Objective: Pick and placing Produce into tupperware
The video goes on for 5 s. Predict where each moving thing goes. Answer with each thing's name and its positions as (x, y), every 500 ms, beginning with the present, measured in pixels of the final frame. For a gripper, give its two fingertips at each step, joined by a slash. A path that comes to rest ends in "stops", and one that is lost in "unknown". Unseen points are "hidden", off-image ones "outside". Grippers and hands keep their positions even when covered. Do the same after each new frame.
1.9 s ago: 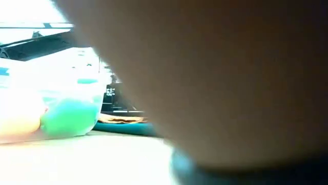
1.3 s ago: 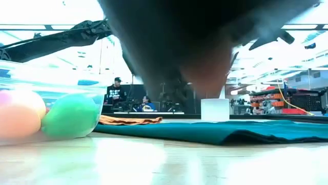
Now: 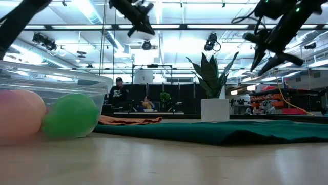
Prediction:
yellow lemon: hidden hidden hidden hidden (231, 114) (231, 114) (232, 114) (236, 114) (243, 114) (251, 115) (260, 115)
robot's left gripper: (155, 35)/(155, 35) (140, 9)/(140, 9) outside outside stops
robot's right gripper: (251, 72)/(256, 74) (245, 75)/(249, 77) (235, 72)/(238, 75) (220, 81)/(223, 83) (226, 91)/(230, 92) (232, 93)/(236, 94) (234, 97)/(238, 99) (244, 99)/(248, 101) (240, 100)/(249, 105) (239, 103)/(255, 108) (245, 107)/(261, 111)

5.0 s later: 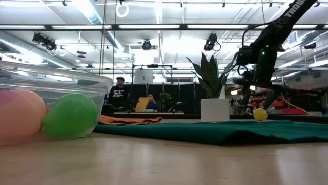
yellow lemon: (260, 115) (259, 115) (260, 115) (260, 115) (261, 115) (262, 104) (261, 85) (250, 60) (224, 42) (199, 23) (187, 24)
robot's right gripper: (245, 107)/(261, 111) (251, 115)/(267, 115) (252, 116)/(267, 115) (254, 118)/(267, 117) (257, 118)/(266, 117) (259, 108)/(268, 108) (256, 88)/(265, 88) (247, 63)/(255, 64) (228, 40)/(236, 43) (200, 20)/(207, 27) (186, 26)/(190, 34)

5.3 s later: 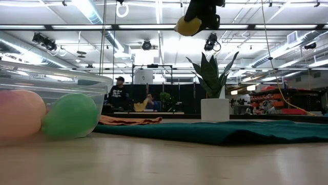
yellow lemon: (188, 26) (214, 33) (151, 26) (85, 16) (29, 27) (4, 56) hidden hidden hidden hidden hidden
pink-orange peach: (16, 115) (16, 115) (16, 115) (16, 115) (16, 115) (16, 115) (11, 113) (5, 112) (0, 108) stops
robot's left gripper: (123, 2)/(123, 2) outside outside outside outside outside outside outside outside outside outside
robot's right gripper: (187, 24)/(189, 33) (218, 33)/(213, 42) (155, 30)/(155, 40) (82, 12)/(86, 24) (18, 14)/(31, 27) outside outside/(10, 86) outside/(18, 93) outside/(18, 81) (66, 26)/(70, 35) (170, 39)/(168, 46)

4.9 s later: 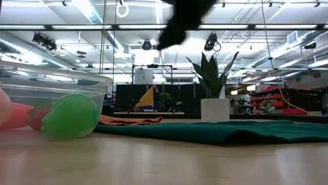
robot's left gripper: outside outside outside outside outside (99, 7)/(99, 6) (92, 19)/(92, 18) (88, 17)/(88, 17) (85, 19)/(85, 19) (85, 31)/(85, 31) (84, 48)/(83, 47)
robot's right gripper: (152, 39)/(150, 45) (212, 35)/(213, 41) (222, 35)/(223, 40) (221, 39)/(223, 44) (221, 40)/(223, 45) (221, 40)/(223, 45) (221, 40)/(223, 45) (221, 40)/(223, 45) (221, 40)/(223, 45) (221, 40)/(223, 45) (223, 43)/(225, 47)

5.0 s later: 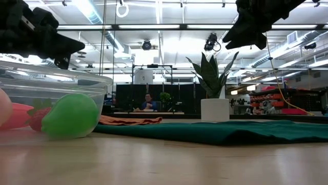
robot's right gripper: (223, 43)/(225, 47) (223, 40)/(225, 45) (246, 25)/(246, 29) outside (267, 3)/(265, 6) (260, 17)/(259, 20) (261, 24)/(259, 26) (262, 29)/(260, 30) (263, 43)/(263, 43) (261, 48)/(261, 48) (261, 46)/(261, 47)

